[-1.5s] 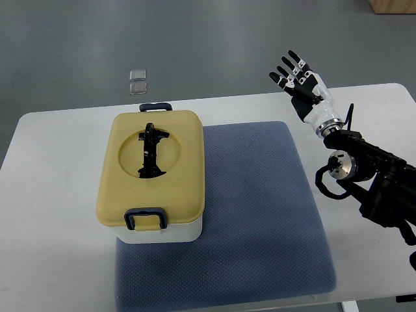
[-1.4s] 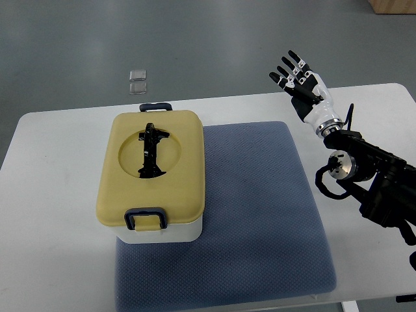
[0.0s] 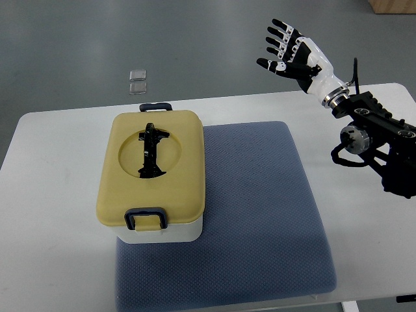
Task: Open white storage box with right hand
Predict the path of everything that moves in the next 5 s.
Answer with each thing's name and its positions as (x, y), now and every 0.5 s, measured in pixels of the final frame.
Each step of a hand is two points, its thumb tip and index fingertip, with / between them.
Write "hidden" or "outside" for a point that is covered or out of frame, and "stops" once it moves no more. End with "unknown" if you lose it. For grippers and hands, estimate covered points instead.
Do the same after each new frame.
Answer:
yellow lid with black handle: (152, 165) (152, 165) (152, 165) (152, 165) (153, 166) (150, 159) (172, 120) (232, 91) (277, 116) (274, 135) (267, 148)
white and black robot hand: (257, 61)/(274, 21) (201, 86)/(169, 27) (177, 151)/(110, 128) (165, 157)/(130, 160) (162, 153)/(140, 160) (152, 141)/(133, 150) (173, 97)/(153, 105) (240, 67)/(222, 72) (288, 98)/(270, 102) (284, 117)/(265, 110) (275, 128)/(251, 104)

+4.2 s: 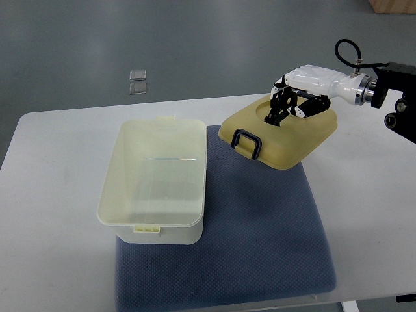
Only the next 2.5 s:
yellow lid with black handle: (278, 128) (271, 141) (265, 153) (261, 161) stops
white and black robot hand: (290, 111)/(273, 114) (280, 122)/(259, 108) (271, 132)/(246, 101) (270, 125)/(250, 86) (283, 93)/(280, 59) (291, 73)/(298, 43)

